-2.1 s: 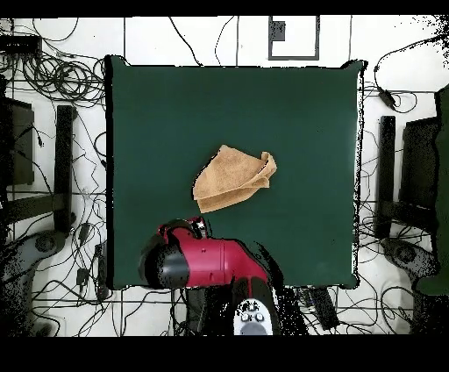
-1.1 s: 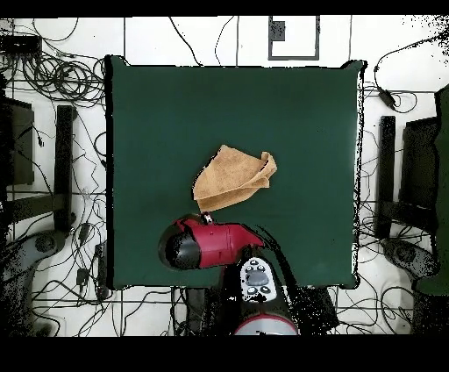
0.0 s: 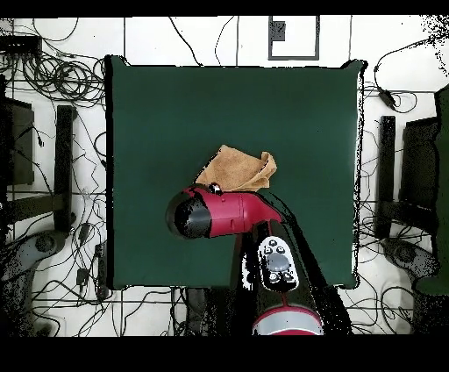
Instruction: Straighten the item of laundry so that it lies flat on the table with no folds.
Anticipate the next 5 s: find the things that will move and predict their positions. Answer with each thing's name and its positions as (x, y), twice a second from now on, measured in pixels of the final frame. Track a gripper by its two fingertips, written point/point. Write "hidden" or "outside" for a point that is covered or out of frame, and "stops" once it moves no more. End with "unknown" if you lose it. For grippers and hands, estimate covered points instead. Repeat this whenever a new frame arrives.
tan towel: (232, 176) (232, 176) (231, 176) (230, 175) (230, 175) (230, 176) (228, 176) (227, 177) (227, 178) (226, 180) (220, 196)
gripper: (202, 189)/(215, 186) (203, 193)/(216, 189) (202, 196)/(214, 192) (197, 189)/(209, 185) (193, 185)/(205, 180) (192, 186)/(205, 181) (188, 191)/(201, 186) (194, 189)/(198, 188) (197, 190)/(197, 190) (195, 193)/(195, 193) (185, 222)/(185, 222)

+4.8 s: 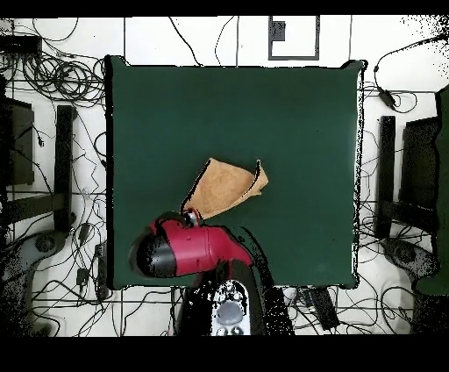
tan towel: (222, 189) (217, 207) (218, 214) (215, 232) (194, 244) (196, 240) (200, 233) (206, 224) (213, 224) (220, 222) (238, 209)
gripper: (190, 207)/(190, 207) (181, 233)/(181, 233) (185, 240)/(185, 240) (182, 257)/(182, 257) (182, 276)/(182, 276) (184, 269)/(184, 269) (191, 254)/(191, 254) (207, 225)/(207, 225) (227, 209)/(227, 209) (241, 200)/(241, 200) (267, 196)/(267, 196)

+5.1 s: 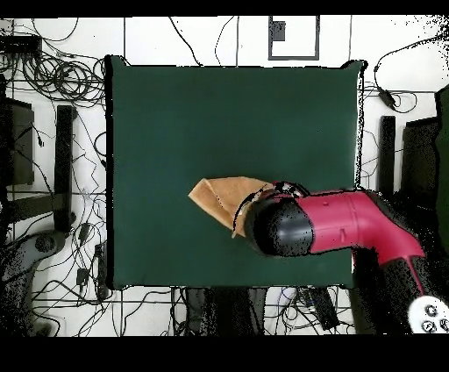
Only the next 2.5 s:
tan towel: (242, 206) (260, 204) (267, 206) stops
gripper: (276, 197)/(276, 197) (299, 201)/(299, 201) (292, 208)/(294, 203) (282, 207)/(287, 193) (269, 195)/(274, 180) (237, 185)/(241, 169)

